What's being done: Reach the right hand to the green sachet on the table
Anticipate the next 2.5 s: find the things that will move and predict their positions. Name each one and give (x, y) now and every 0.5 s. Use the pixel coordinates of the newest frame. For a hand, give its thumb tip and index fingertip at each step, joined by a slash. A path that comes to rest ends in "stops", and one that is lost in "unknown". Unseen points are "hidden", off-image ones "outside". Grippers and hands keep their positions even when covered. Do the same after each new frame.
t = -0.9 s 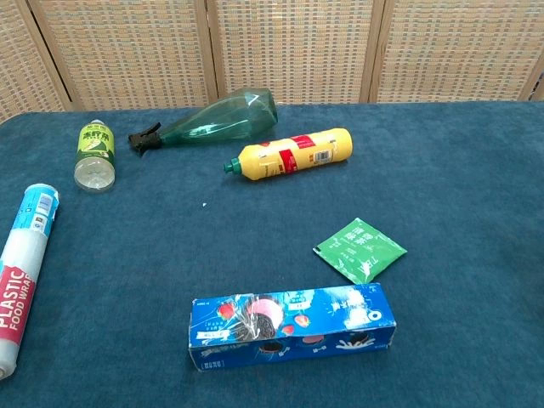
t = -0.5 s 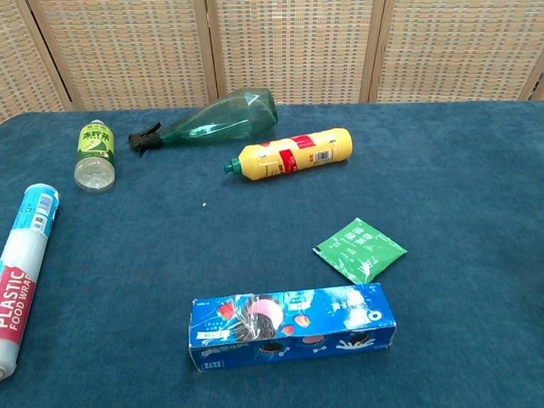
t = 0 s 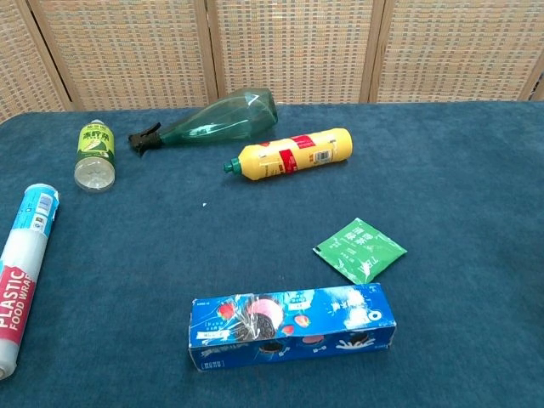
right five-fingered robot hand: outside outside outside (390, 224)/(353, 196) (366, 246)/(337, 233) (371, 250)/(342, 240)

